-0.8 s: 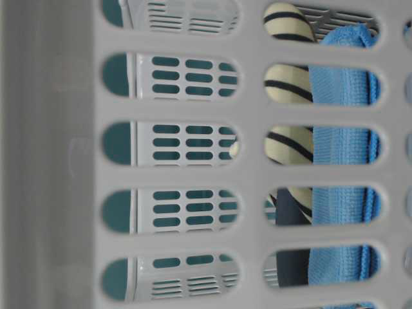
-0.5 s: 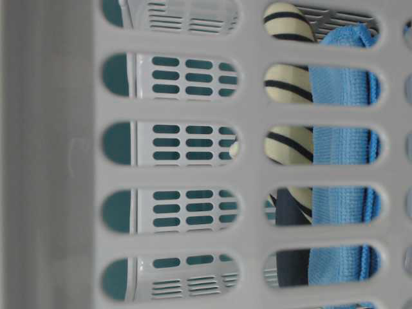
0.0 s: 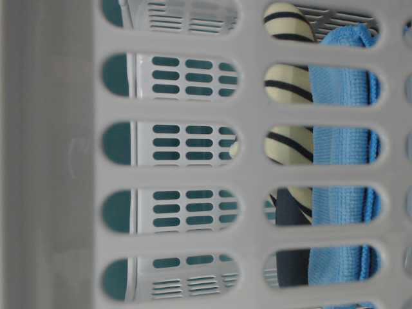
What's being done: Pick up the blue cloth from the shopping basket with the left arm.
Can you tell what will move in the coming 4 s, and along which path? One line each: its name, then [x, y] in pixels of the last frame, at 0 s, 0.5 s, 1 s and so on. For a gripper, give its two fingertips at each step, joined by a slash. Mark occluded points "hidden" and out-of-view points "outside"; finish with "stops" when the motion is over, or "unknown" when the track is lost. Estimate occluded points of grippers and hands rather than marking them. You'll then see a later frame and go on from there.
blue cloth: [345, 169] [345, 169] [345, 169] [350, 170] [333, 173] [305, 175] hidden hidden hidden
black and white gripper: outside [179, 196]/[181, 220] [249, 173]/[244, 197] [355, 161]/[349, 182] [354, 165]/[350, 181] [297, 165]/[294, 178] outside outside outside

